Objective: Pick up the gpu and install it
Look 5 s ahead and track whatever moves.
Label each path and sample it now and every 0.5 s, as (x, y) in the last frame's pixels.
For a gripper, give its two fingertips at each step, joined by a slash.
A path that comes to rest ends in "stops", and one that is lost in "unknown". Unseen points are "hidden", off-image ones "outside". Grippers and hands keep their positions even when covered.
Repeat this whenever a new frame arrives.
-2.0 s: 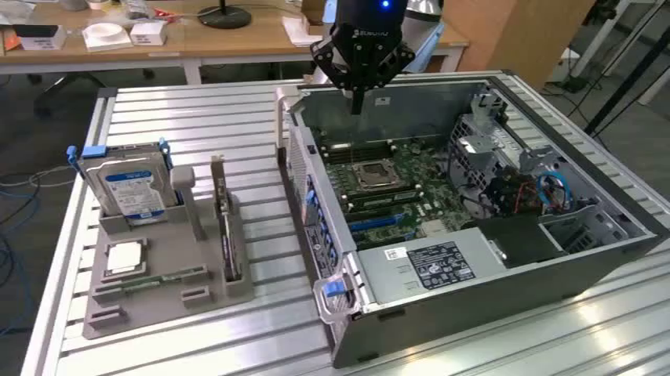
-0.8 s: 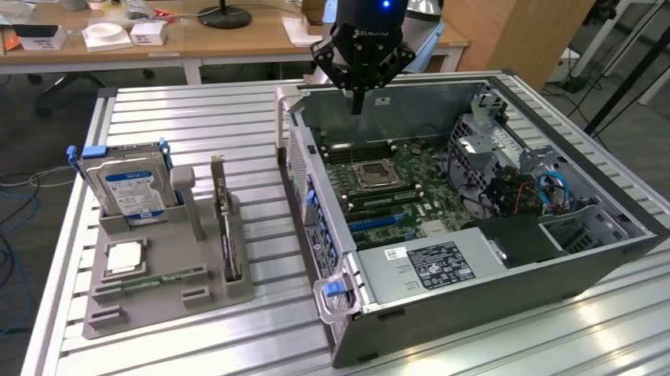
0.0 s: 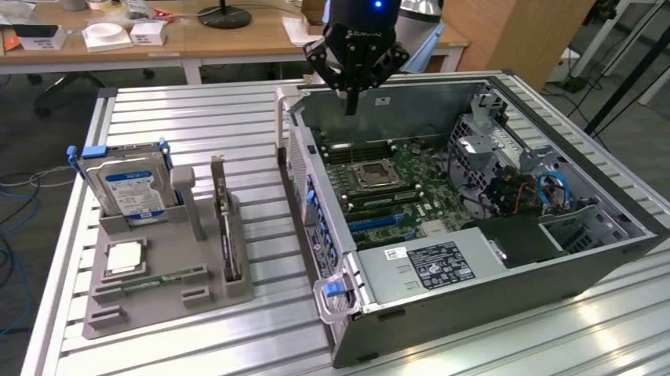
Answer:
black two-finger gripper: (348, 115)/(353, 115) (343, 116)/(348, 116) (338, 116)/(343, 116) (333, 117)/(338, 117) (328, 118)/(333, 118) (323, 118)/(329, 118) (319, 119)/(324, 119) (314, 120)/(319, 120) (310, 120)/(315, 120) (307, 121)/(313, 121) (304, 122)/(310, 122)

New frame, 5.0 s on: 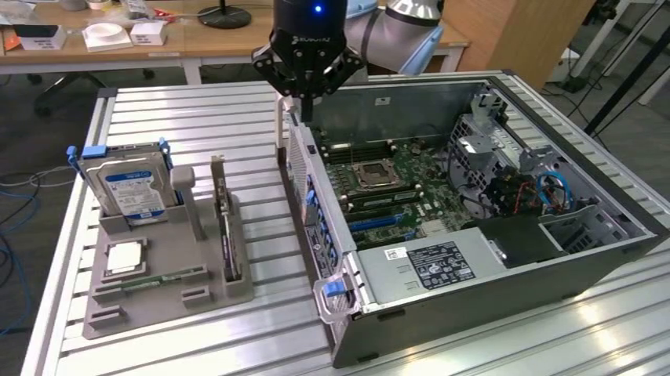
black two-finger gripper: (304, 122)/(310, 122) (299, 123)/(305, 123) (294, 124)/(300, 124) (288, 124)/(294, 124) (284, 126)/(290, 126) (278, 128)/(285, 128) (273, 129)/(280, 129) (269, 131)/(275, 131) (264, 132)/(270, 132) (259, 134)/(265, 134) (254, 135)/(260, 135)

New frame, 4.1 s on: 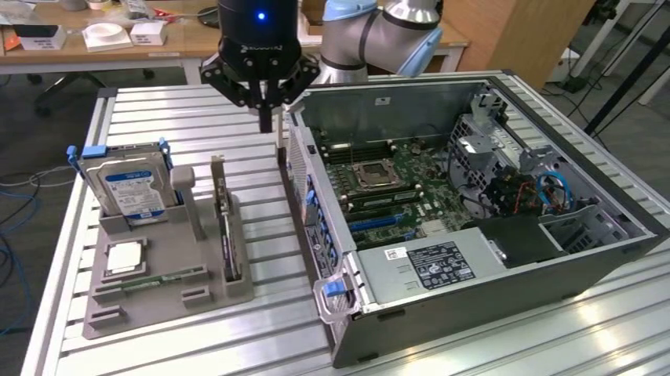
black two-finger gripper: (263, 133)/(269, 133) (258, 134)/(264, 134) (253, 136)/(259, 136) (248, 137)/(254, 137) (243, 138)/(250, 138) (239, 140)/(246, 140) (235, 141)/(242, 141) (232, 142)/(238, 142) (228, 143)/(235, 143) (224, 145)/(232, 144) (219, 146)/(227, 146)

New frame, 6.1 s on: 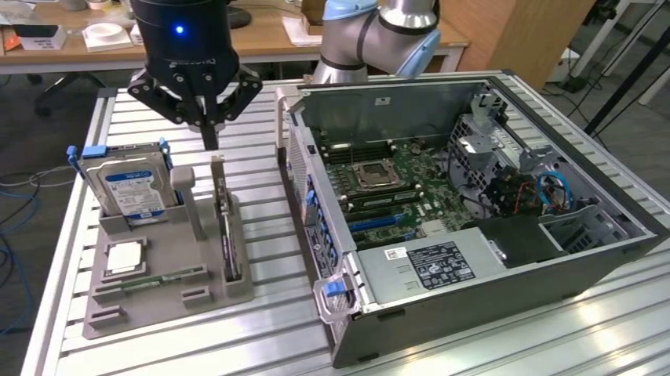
black two-finger gripper: (208, 149)/(216, 149) (204, 152)/(211, 151) (202, 153)/(209, 151) (202, 153)/(209, 151) (200, 153)/(211, 151) (198, 153)/(212, 151) (196, 153)/(214, 151) (194, 153)/(216, 151) stops

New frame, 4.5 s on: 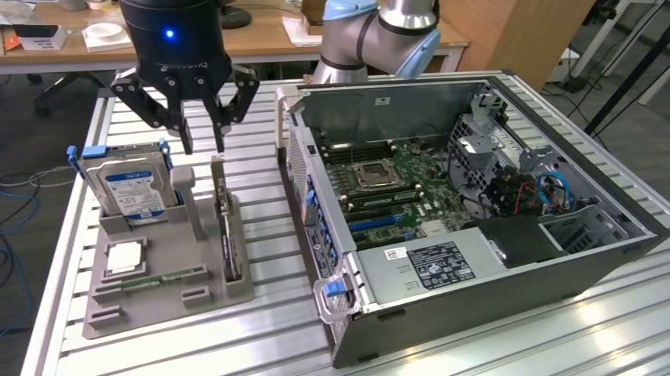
black two-finger gripper: (189, 154)/(221, 151) (190, 156)/(221, 154) (191, 158)/(222, 156) (191, 160)/(222, 158) (191, 162)/(222, 159) (191, 164)/(222, 161) (192, 165)/(222, 162) (191, 166)/(222, 164) stops

